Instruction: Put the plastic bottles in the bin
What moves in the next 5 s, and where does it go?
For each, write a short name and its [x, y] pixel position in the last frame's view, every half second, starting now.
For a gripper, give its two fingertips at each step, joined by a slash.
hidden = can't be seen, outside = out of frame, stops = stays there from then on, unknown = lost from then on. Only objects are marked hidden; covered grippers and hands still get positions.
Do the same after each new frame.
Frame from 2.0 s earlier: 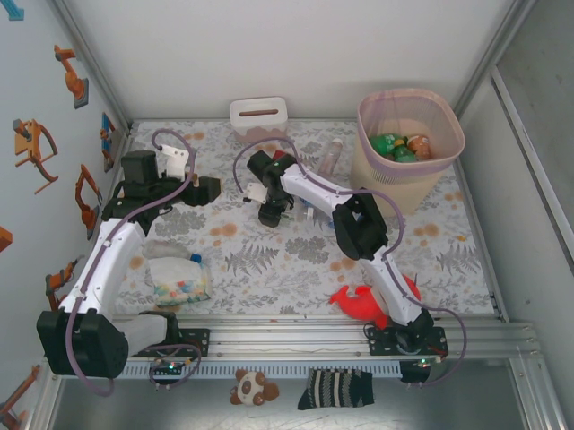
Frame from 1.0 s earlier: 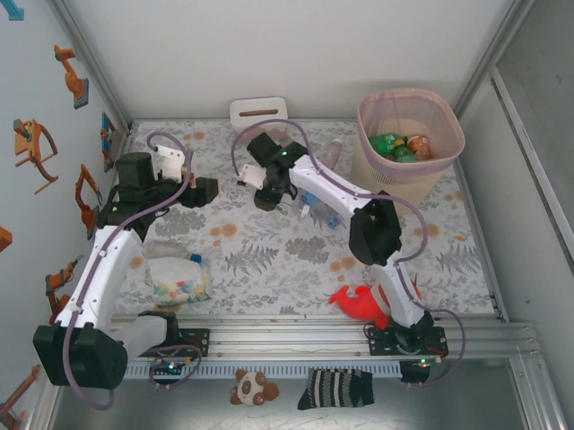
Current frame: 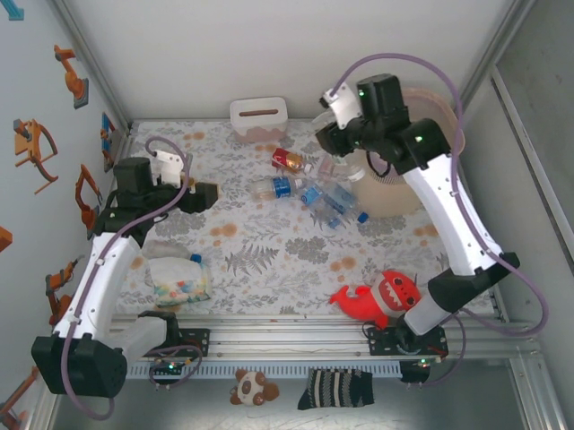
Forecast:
clear bottle with white cap: [337, 145] [395, 119] [408, 125] [417, 132] [413, 143] [412, 152] [416, 158] [419, 161] stops
robot's right gripper: [320, 134]/[332, 126] [382, 98]/[397, 94] [409, 92]/[423, 91] [410, 116]/[424, 115] [416, 123]/[426, 130] [430, 140]/[437, 151] [431, 143]/[442, 160] [437, 139]/[450, 157] [420, 127]/[429, 131] [410, 149]/[414, 149] [419, 157]/[419, 157]

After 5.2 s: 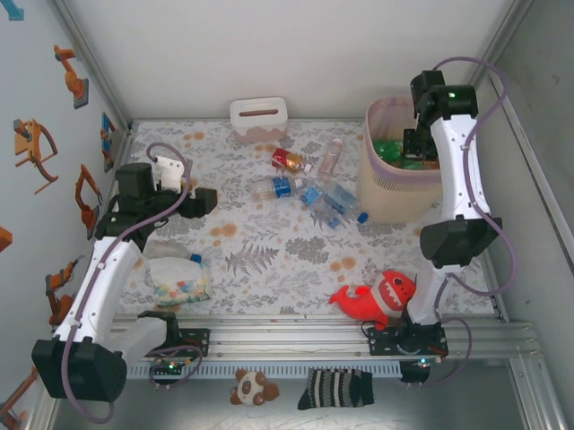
robot's right gripper: [423, 159]/[423, 159] [420, 172]/[421, 172] [420, 167]/[420, 167] [417, 148]/[420, 148] [367, 151]/[384, 150] [322, 172]/[341, 162] [309, 190]/[325, 179] [307, 198]/[322, 187] [306, 200]/[320, 189] [305, 201]/[320, 190] [304, 206]/[319, 195]

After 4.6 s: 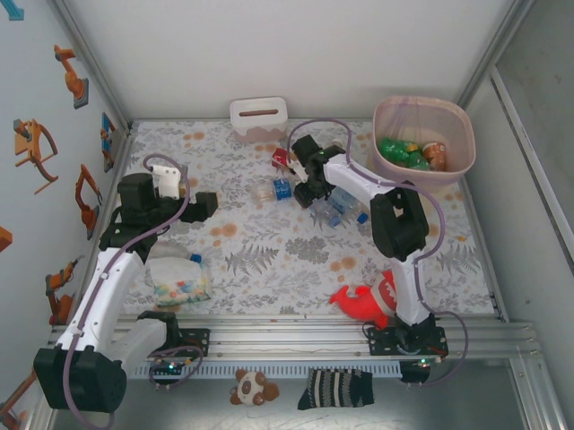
clear bottle with light blue label and pale blue cap: [320, 205] [321, 206] [321, 204] [329, 172] [356, 133] [389, 123] [413, 124] [413, 133] [415, 138] stops
robot's right gripper: [305, 201]/[320, 190] [304, 206]/[319, 195] [306, 201]/[317, 194] [306, 165]/[318, 159] [340, 120]/[355, 116] [400, 86]/[413, 91] [435, 102]/[438, 116] [431, 123]/[428, 137] [433, 123]/[427, 146] [447, 119]/[443, 145] [435, 93]/[436, 111]

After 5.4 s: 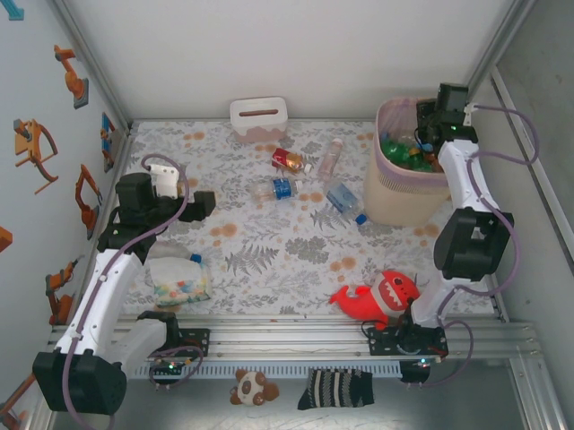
clear bottle with dark blue label and white cap: [276, 189] [276, 189] [276, 189] [276, 189] [277, 190] [278, 192] [278, 193] [276, 189] [279, 177] [283, 162] [285, 160]
robot's left gripper: [182, 188]/[211, 195] [184, 189]/[213, 196] [216, 184]/[243, 193] [245, 173]/[267, 187] [258, 179]/[275, 193] [264, 193]/[279, 205] [265, 201]/[277, 211] [261, 205]/[272, 214] [266, 186]/[277, 196] [277, 177]/[286, 188] [283, 176]/[290, 187]
robot's right gripper: [423, 108]/[424, 123] [426, 109]/[427, 123] [443, 90]/[446, 106] [439, 121]/[444, 136] [440, 132]/[446, 146] [436, 141]/[442, 155] [434, 144]/[440, 159] [420, 143]/[427, 156] [384, 131]/[392, 141] [326, 132]/[335, 136] [297, 135]/[305, 138]

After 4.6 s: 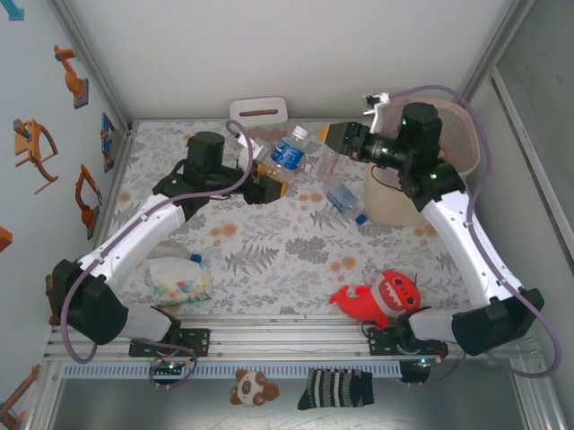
clear bottle with dark blue label and white cap: [284, 159] [285, 160] [286, 161] [293, 159] [332, 143] [398, 123] [417, 134] [412, 151] [407, 158] [412, 166] [417, 174]
robot's left gripper: [279, 176]/[287, 187] [283, 176]/[290, 188] [282, 179]/[289, 191] [277, 175]/[288, 193] [270, 174]/[283, 193] [266, 176]/[280, 195] [263, 177]/[277, 196] stops
robot's right gripper: [319, 132]/[328, 136] [294, 135]/[302, 138] [293, 133]/[298, 135] [296, 133]/[302, 135] [339, 112]/[346, 114] [416, 91]/[425, 95] [426, 104]/[436, 107] [414, 129]/[423, 132] [412, 136]/[420, 141] [426, 148]/[447, 158] [425, 141]/[442, 149]

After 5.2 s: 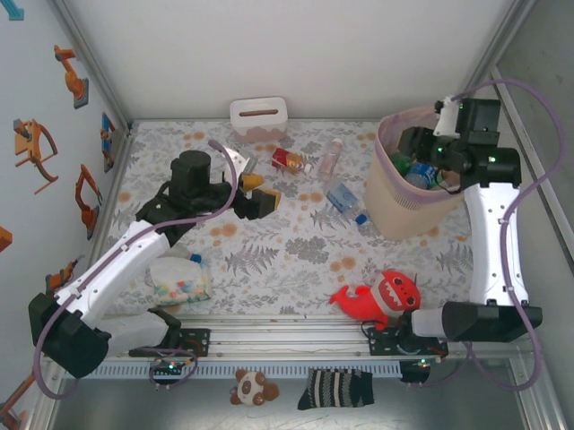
clear bottle with dark blue cap: [343, 201] [343, 201] [343, 201] [343, 201] [344, 201] [342, 203] [338, 197] [339, 170] [366, 142] [420, 134] [441, 143]
robot's left gripper: [264, 181]/[279, 198] [259, 184]/[276, 199] [253, 184]/[271, 199] [250, 187]/[269, 201] [245, 190]/[264, 204] [245, 193]/[264, 206] [245, 192]/[264, 206] [245, 192]/[265, 205] [247, 191]/[266, 204] [251, 192]/[270, 205] [257, 188]/[274, 202]
robot's right gripper: [402, 141]/[419, 146] [341, 155]/[357, 152] [321, 186]/[335, 177] [322, 194]/[338, 180] [328, 197]/[345, 183] [327, 204]/[341, 194] [324, 199]/[337, 192] [320, 162]/[335, 155] [345, 122]/[364, 115] [420, 97]/[445, 93] [438, 125]/[461, 120]

